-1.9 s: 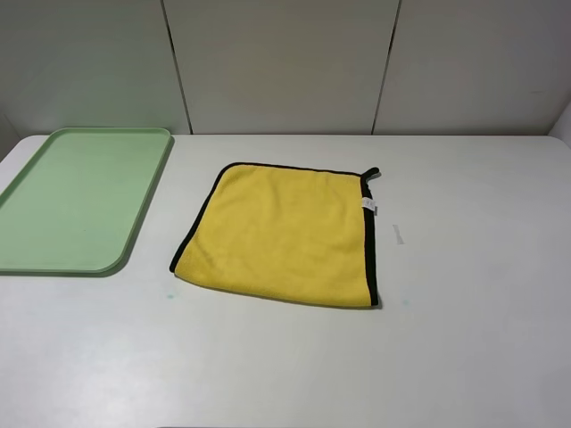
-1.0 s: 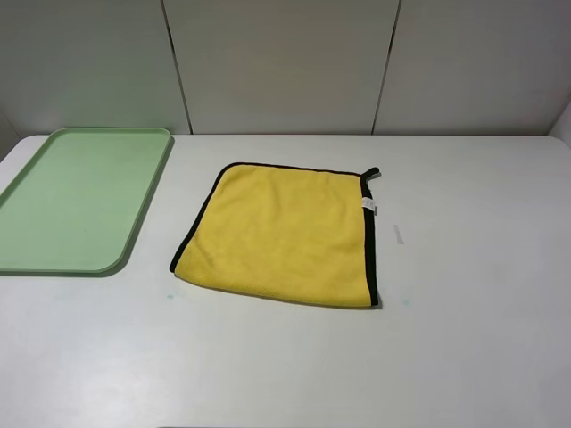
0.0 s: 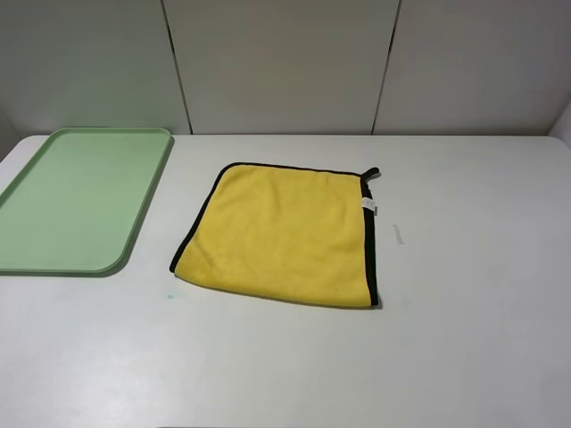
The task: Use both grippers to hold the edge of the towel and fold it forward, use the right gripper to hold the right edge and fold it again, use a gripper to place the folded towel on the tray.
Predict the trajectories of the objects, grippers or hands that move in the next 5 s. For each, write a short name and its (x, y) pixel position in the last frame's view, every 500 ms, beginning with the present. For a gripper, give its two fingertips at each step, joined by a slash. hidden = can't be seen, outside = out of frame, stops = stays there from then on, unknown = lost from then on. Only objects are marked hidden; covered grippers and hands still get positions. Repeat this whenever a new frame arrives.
left gripper: outside outside outside (123, 171)/(113, 276) (164, 191)/(150, 279) (202, 220)/(178, 291) (208, 227)/(182, 293) (206, 226)/(182, 291) (202, 229)/(181, 287) (197, 237)/(180, 283) (191, 246)/(180, 277)
right gripper: outside outside (523, 127)/(486, 230) (439, 160)/(420, 250) (389, 204)/(379, 280) (374, 224)/(367, 296) (367, 231)/(361, 301) (362, 238)/(357, 305) (357, 248)/(354, 309) (353, 260)/(353, 314) (351, 273)/(352, 317)

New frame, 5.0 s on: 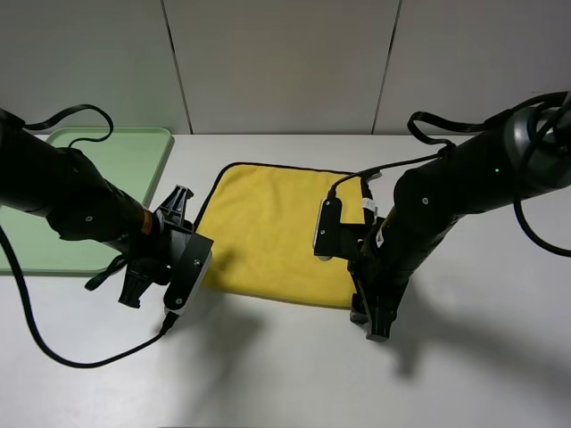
yellow towel with black trim: (282, 234) (286, 237) (285, 231) (275, 225) (267, 226) (273, 230) (283, 233) (289, 235) stops
left gripper: (192, 244)/(179, 278) (187, 260)/(185, 266) (185, 243)/(183, 248) (159, 207)/(158, 212) (141, 194)/(140, 199) (163, 198)/(162, 203) (196, 204)/(195, 209) (216, 207)/(215, 213) (217, 192)/(210, 226) (216, 179)/(206, 237) (215, 177)/(206, 239)
right gripper: (350, 271)/(352, 318) (360, 293)/(360, 300) (367, 285)/(366, 292) (376, 256)/(374, 262) (382, 233)/(380, 239) (379, 219)/(378, 225) (375, 207)/(373, 212) (370, 199)/(368, 204) (373, 189)/(361, 217) (378, 177)/(355, 225) (398, 157)/(364, 214)

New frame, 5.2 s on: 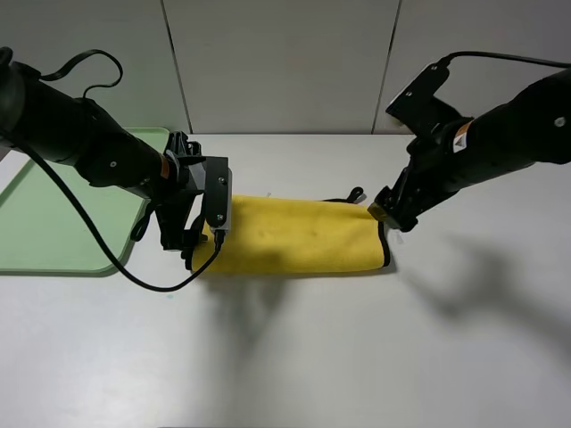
yellow towel with black trim: (287, 235) (287, 235) (287, 235) (287, 235) (287, 235) (287, 235) (287, 235) (286, 234) (281, 232) (265, 229) (249, 227)
left gripper: (215, 177)/(206, 239) (215, 177)/(206, 239) (215, 177)/(206, 239) (203, 177)/(214, 233) (189, 190)/(221, 203) (179, 210)/(217, 216) (185, 229)/(223, 232) (201, 230)/(225, 233) (212, 226)/(224, 229) (205, 213)/(215, 216) (199, 200)/(206, 203)
right gripper: (407, 150)/(368, 210) (541, 198)/(480, 243) outside outside outside outside outside outside outside outside outside

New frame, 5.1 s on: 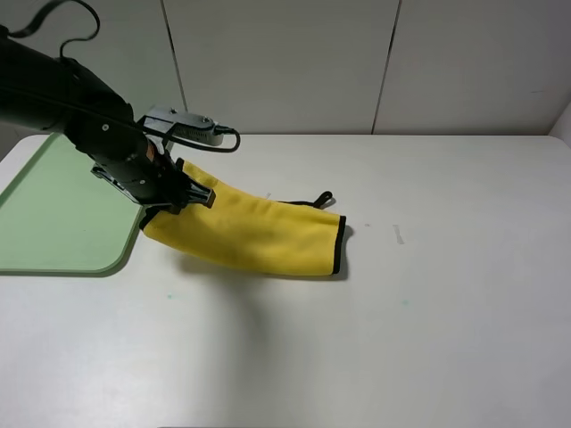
yellow towel with black trim: (246, 226) (259, 221) (275, 225) (281, 226) (286, 226) (297, 226) (301, 230) (303, 234) stops
left gripper: (198, 198)/(204, 201) (245, 176)/(251, 180) (277, 188)/(283, 192) (289, 190)/(295, 193) (296, 191)/(303, 194) (308, 196)/(314, 200) (299, 198)/(322, 201) (288, 200)/(328, 203) (282, 204)/(327, 214) (246, 206)/(284, 216) (247, 221)/(283, 229)

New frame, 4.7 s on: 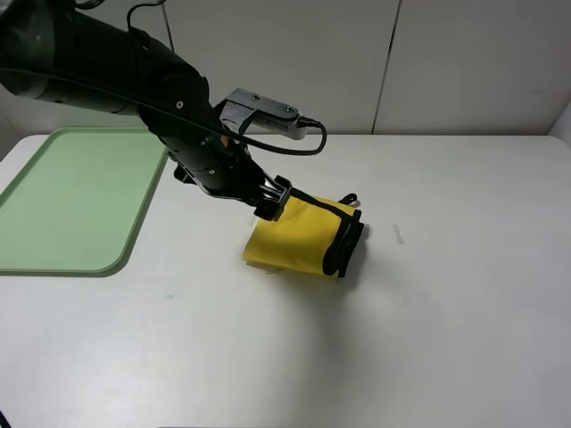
yellow towel with black trim: (303, 234) (303, 234) (307, 235) (307, 231) (268, 211) (229, 191) (166, 177) (102, 177) (86, 186) (86, 193) (86, 194)
left gripper: (239, 202)/(278, 212) (252, 232)/(285, 239) (282, 239)/(293, 244) (287, 235)/(295, 239) (252, 208)/(259, 212) (216, 182)/(224, 185) (154, 165)/(161, 169) (91, 168)/(97, 171) (70, 177)/(84, 181) (59, 182)/(87, 189) (41, 181)/(78, 189)

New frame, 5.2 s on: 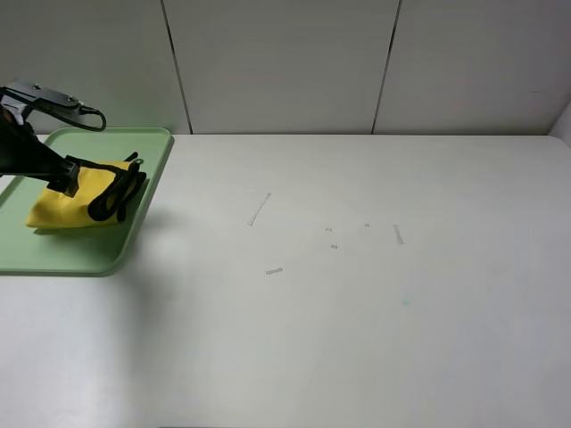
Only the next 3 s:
left gripper: (35, 180)/(73, 187) (0, 183)/(45, 186) (0, 211)/(23, 212) outside outside outside outside

